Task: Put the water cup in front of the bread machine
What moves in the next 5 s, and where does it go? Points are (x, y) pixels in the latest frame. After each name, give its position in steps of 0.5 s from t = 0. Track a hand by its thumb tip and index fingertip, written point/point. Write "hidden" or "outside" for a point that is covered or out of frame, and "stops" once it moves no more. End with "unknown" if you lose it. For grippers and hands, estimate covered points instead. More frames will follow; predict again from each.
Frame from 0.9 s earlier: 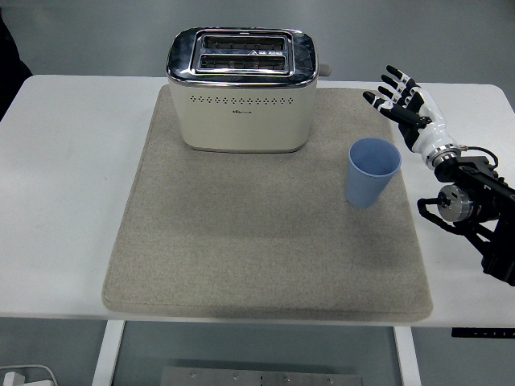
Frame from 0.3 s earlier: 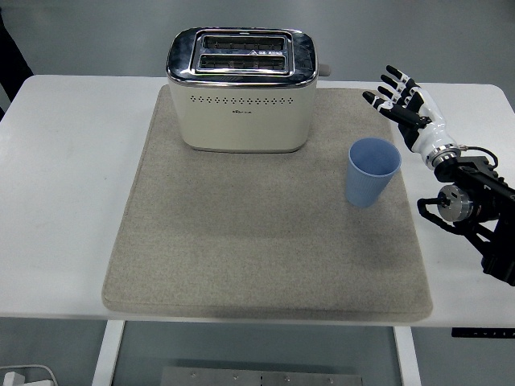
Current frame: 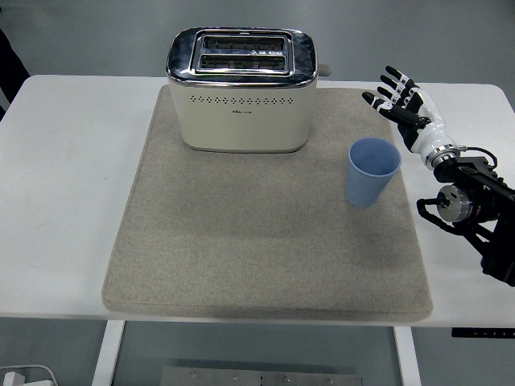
blue plastic cup: (372, 171) (372, 171) (372, 171) (372, 171) (372, 171) (372, 171) (372, 171) (369, 170) (368, 169) (368, 164) (364, 160)
black and white robot hand: (363, 94)/(387, 68) (366, 92)/(389, 64) (410, 99)/(430, 65) (440, 163)/(451, 116) (417, 193)/(427, 144) (387, 200)/(396, 147) (372, 191)/(383, 139) (361, 188)/(371, 137) (358, 186)/(367, 138) (357, 180)/(368, 133) (353, 173)/(365, 128)

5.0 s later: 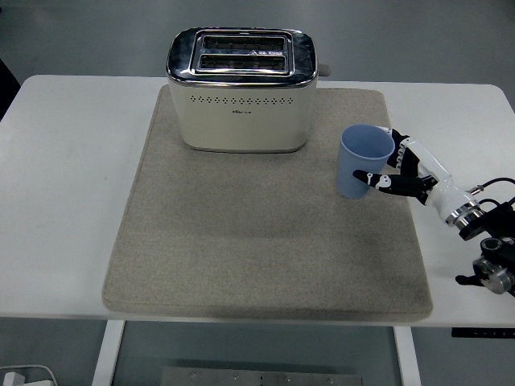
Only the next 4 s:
blue plastic cup: (364, 160) (317, 142) (266, 149) (237, 156) (232, 158) (235, 159) (238, 159) stops
black and white robot hand: (353, 173)/(365, 128) (307, 157)/(321, 109) (256, 165)/(268, 115) (228, 172)/(237, 123) (223, 176)/(230, 125) (225, 177)/(232, 121) (233, 174)/(240, 116) (259, 173)/(265, 116) (313, 155)/(325, 103)

